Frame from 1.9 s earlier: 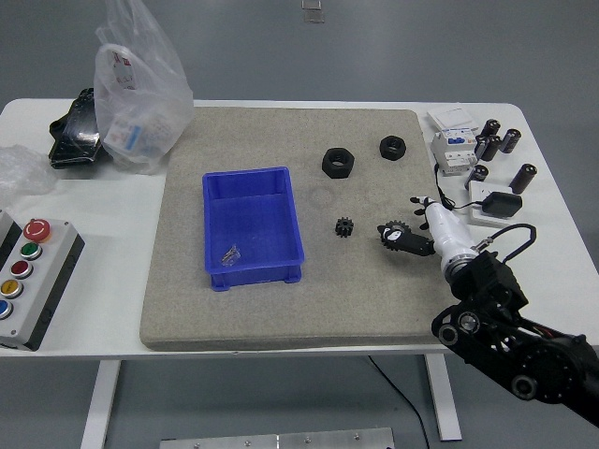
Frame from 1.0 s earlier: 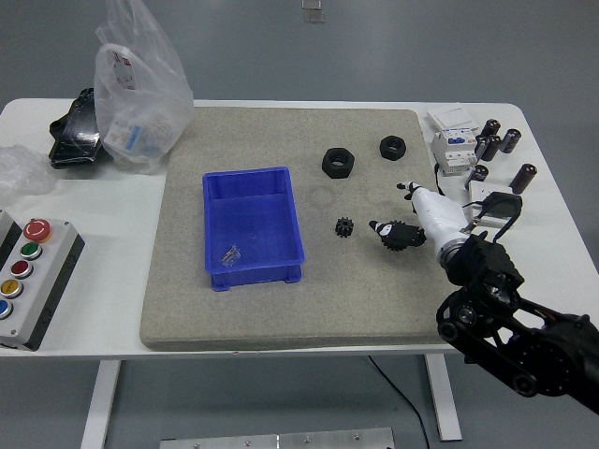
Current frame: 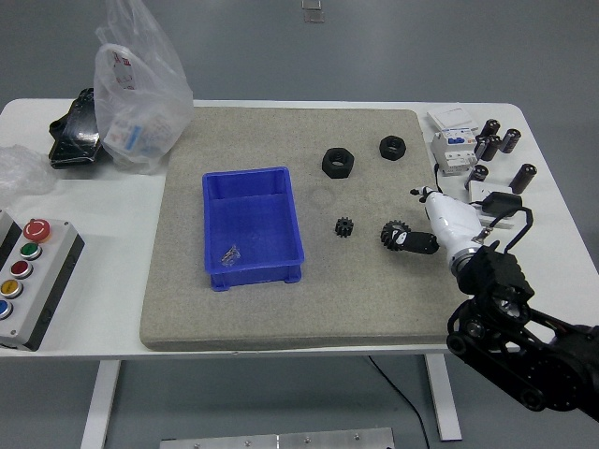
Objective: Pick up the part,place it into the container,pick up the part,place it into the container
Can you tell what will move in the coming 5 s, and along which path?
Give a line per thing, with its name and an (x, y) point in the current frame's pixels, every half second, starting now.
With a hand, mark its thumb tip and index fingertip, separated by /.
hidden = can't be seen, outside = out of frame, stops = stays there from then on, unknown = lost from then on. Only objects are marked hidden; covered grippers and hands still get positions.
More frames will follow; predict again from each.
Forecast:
large black gear: (396, 236) (396, 236) (396, 236) (396, 236) (382, 212) (374, 210) (373, 210) (373, 210) (365, 207) (334, 178) (290, 184)
white and black robot hand: (387, 230)/(411, 192) (377, 241)/(392, 203) (373, 248)/(387, 211) (380, 244)/(387, 224) (380, 188)/(385, 177) (365, 162)/(364, 152) (362, 205)/(369, 169) (359, 225)/(372, 181) (356, 220)/(362, 193) (323, 190)/(330, 162) (282, 194)/(286, 167)
human hand on the left: outside outside outside outside (7, 48)/(15, 56) (41, 51)/(48, 62) (113, 66)/(117, 81) outside (82, 11)/(89, 22) outside outside
human hand on the right: outside outside outside outside outside outside (314, 81)/(315, 92) (323, 77)/(330, 77) (238, 58)/(245, 52) outside outside

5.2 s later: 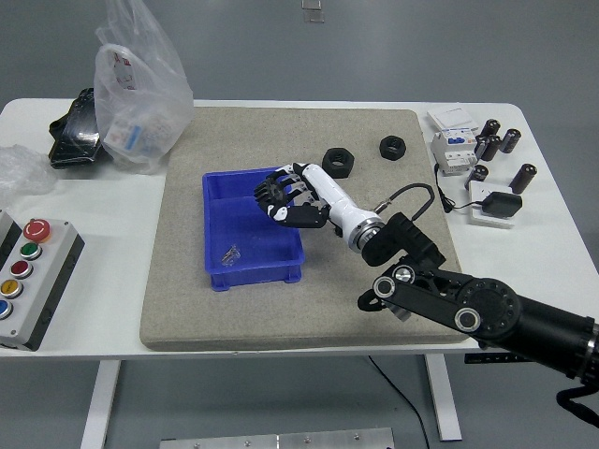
large black gear: (270, 195) (265, 198) (268, 196) (280, 216) (288, 230) stops
blue plastic bin: (253, 227) (253, 227) (253, 227) (264, 226) (274, 224) stops
white and black robot hand: (263, 204)/(265, 179) (257, 207)/(261, 182) (260, 206)/(263, 180) (259, 208)/(264, 175) (284, 180)/(295, 141) (318, 185)/(330, 142) (335, 219)/(344, 174) (334, 226)/(334, 187) (335, 230)/(331, 197) (334, 235)/(329, 210) (343, 222)/(343, 203)

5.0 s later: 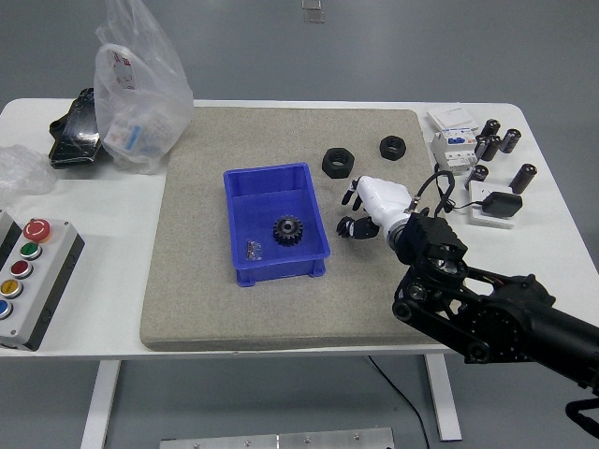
large black gear: (288, 230) (288, 230) (288, 230) (285, 231) (285, 231) (285, 231) (285, 231) (265, 239) (238, 249) stops
blue plastic bin: (275, 224) (275, 224) (275, 224) (271, 224) (271, 224) (271, 224) (271, 224) (252, 231) (225, 239) stops
white and black robot hand: (343, 222)/(343, 203) (360, 209)/(358, 191) (331, 236)/(320, 184) (324, 243)/(310, 190) (327, 238)/(319, 208) (341, 207)/(335, 194) (367, 190)/(367, 167) (399, 173)/(415, 134) (403, 167)/(429, 127) (363, 193)/(378, 152) (330, 222)/(337, 178)
human hand on the left: outside outside outside outside outside outside (64, 29)/(59, 36) (106, 17)/(102, 23) outside (190, 9)/(185, 14) outside
human hand on the right: outside outside outside outside outside outside outside (280, 186)/(305, 201) (288, 207)/(308, 218) (322, 212)/(354, 217) (328, 226)/(357, 223)

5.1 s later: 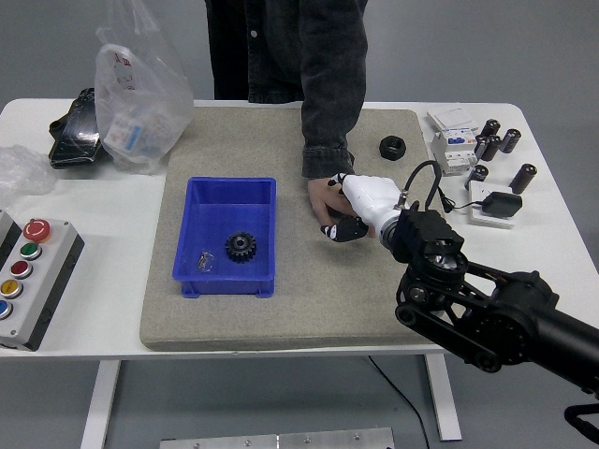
small black gear: (347, 225) (347, 225) (347, 225) (347, 225) (347, 226) (346, 222) (329, 202) (284, 188) (248, 200) (226, 205) (209, 206)
white and black robot hand: (323, 228)/(328, 183) (351, 182)/(364, 137) (328, 229)/(335, 188) (331, 236)/(338, 198) (336, 238)/(342, 210) (342, 231)/(343, 213) (324, 211)/(327, 191) (279, 197)/(282, 177) (246, 207)/(246, 184) (239, 210)/(238, 176) (295, 178)/(305, 139)

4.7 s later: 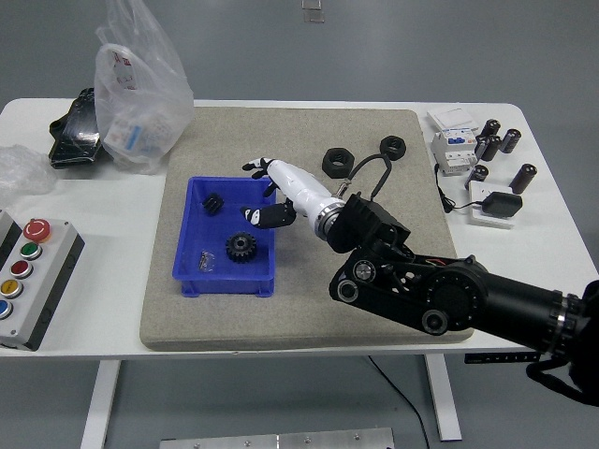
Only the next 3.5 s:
white and black robot hand: (241, 210)/(243, 167) (331, 156)/(346, 120) (446, 161)/(449, 140) (499, 168)/(492, 143) (502, 150)/(506, 128) (467, 135)/(475, 114) (389, 157)/(390, 142) (398, 169)/(405, 136)

